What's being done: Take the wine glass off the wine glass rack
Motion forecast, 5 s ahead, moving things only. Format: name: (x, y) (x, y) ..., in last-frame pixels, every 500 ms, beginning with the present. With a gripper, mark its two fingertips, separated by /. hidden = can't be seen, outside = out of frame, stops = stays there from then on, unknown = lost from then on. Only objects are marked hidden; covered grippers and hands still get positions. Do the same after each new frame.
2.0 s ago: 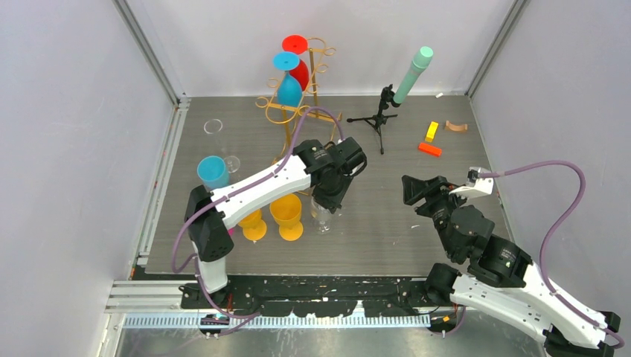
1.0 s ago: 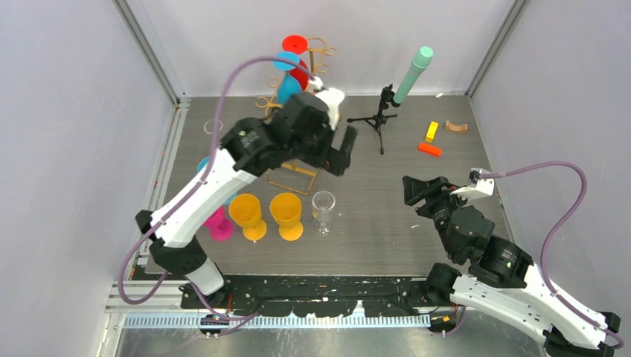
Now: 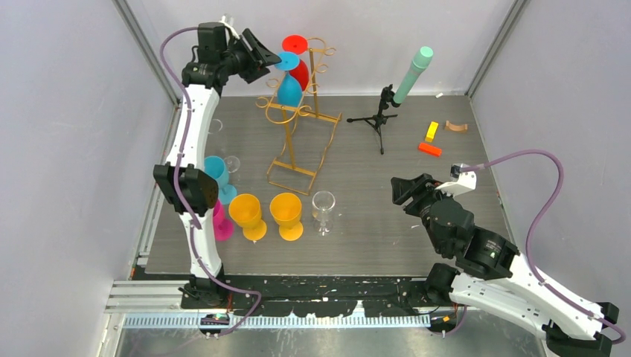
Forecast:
blue wine glass: (288, 82) (285, 80) (288, 82) (286, 81) (278, 76) (262, 69) (226, 62) (242, 51) (296, 68) (320, 86) (336, 92)
robot's left gripper: (270, 69)/(280, 59) (274, 61)/(279, 53) (275, 64)/(278, 57) (278, 56)/(278, 55) (272, 52)/(272, 51) (257, 43)/(257, 42) (208, 42)/(208, 42) (199, 21)/(199, 20) (269, 43)/(269, 43) (284, 59)/(283, 59) (290, 60)/(289, 60)
robot's right gripper: (392, 179)/(408, 184) (394, 182)/(410, 187) (394, 182)/(410, 187) (394, 182)/(410, 187) (393, 183)/(409, 188) (393, 183)/(410, 188) (387, 182)/(407, 188) (373, 178)/(393, 182) (356, 131)/(378, 132) (355, 100)/(355, 102) (352, 102)/(350, 102)

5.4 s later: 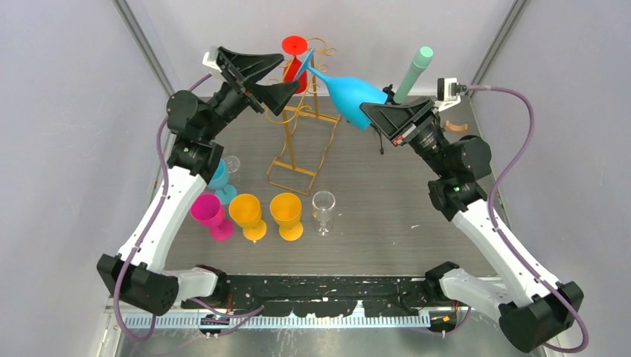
blue wine glass: (348, 96) (386, 126) (386, 184) (382, 202) (371, 214) (365, 217) (361, 216) stops
robot's left gripper: (297, 81)/(281, 55) (289, 93)/(290, 77) (255, 116)/(276, 108) (250, 123)/(274, 116) (249, 125)/(273, 119) (247, 125)/(272, 119) (243, 124)/(269, 119) (245, 93)/(272, 84) (258, 71)/(278, 54) (265, 46)/(274, 32) (281, 56)/(287, 44)
robot's right gripper: (364, 104)/(364, 104) (390, 127)/(390, 127) (382, 184)/(382, 184) (375, 201)/(375, 201) (363, 213)/(363, 213) (356, 217)/(360, 215) (346, 209)/(354, 206) (353, 194)/(362, 191) (362, 178)/(372, 177) (367, 186)/(375, 185) (370, 191)/(378, 190)

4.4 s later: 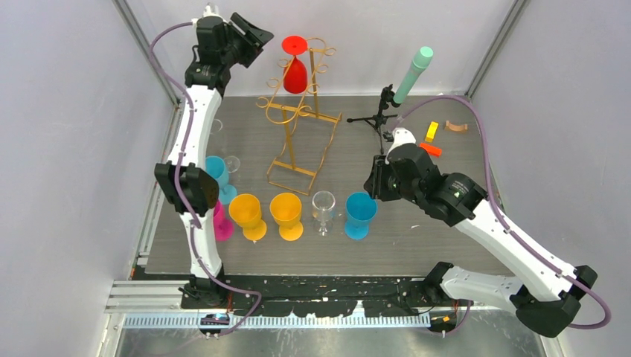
red wine glass: (295, 66) (298, 64) (299, 63) (296, 62) (291, 64) (288, 60) (285, 58) (277, 59) (264, 57) (243, 34) (264, 39)
robot's left gripper: (262, 48)/(271, 34) (278, 55)/(285, 42) (286, 48)/(288, 44) (286, 44)/(286, 43) (280, 45)/(282, 40) (278, 41)/(279, 38) (276, 38)/(276, 38) (267, 40)/(267, 40) (254, 40)/(254, 40) (216, 15)/(216, 15) (222, 20)/(222, 20)
robot's right gripper: (366, 185)/(374, 184) (370, 189)/(378, 188) (372, 196)/(380, 196) (371, 196)/(379, 196) (372, 195)/(379, 194) (371, 195)/(378, 195) (371, 195)/(378, 195) (371, 195)/(378, 195) (370, 195)/(379, 195) (365, 192)/(382, 191) (361, 178)/(382, 178)

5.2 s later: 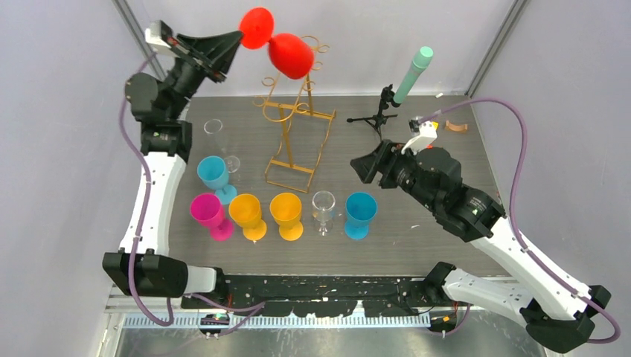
red wine glass: (281, 47) (324, 78) (326, 82) (320, 83) (322, 85) (324, 89) (325, 96) (362, 100) (418, 139) (413, 167) (407, 195)
robot's left gripper: (240, 32)/(240, 32) (278, 58)/(278, 57) (275, 64)/(275, 64) (268, 66)/(268, 66) (268, 66)/(268, 66) (268, 67)/(268, 67) (272, 73)/(264, 65) (280, 99)/(272, 77) (240, 123)/(262, 116) (207, 159)/(240, 154) (163, 180)/(201, 170)
robot's right gripper: (353, 161)/(373, 162) (346, 131)/(359, 128) (340, 124)/(349, 115) (342, 125)/(350, 115) (345, 125)/(355, 116) (335, 125)/(339, 113) (335, 117)/(335, 117) (362, 118)/(362, 118) (410, 151)/(410, 151) (404, 196)/(404, 196) (393, 209)/(393, 209)

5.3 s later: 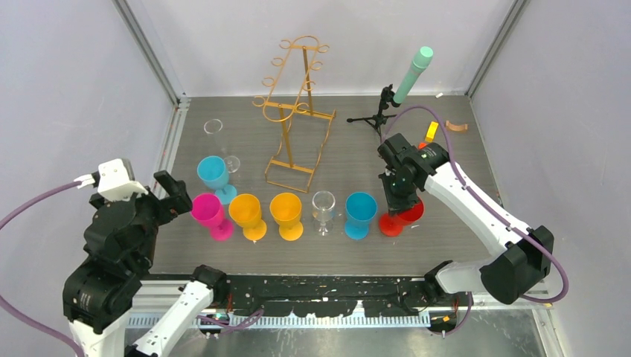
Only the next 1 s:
robot's right gripper: (392, 215)/(393, 215) (386, 207)/(399, 205) (409, 168)/(427, 169)

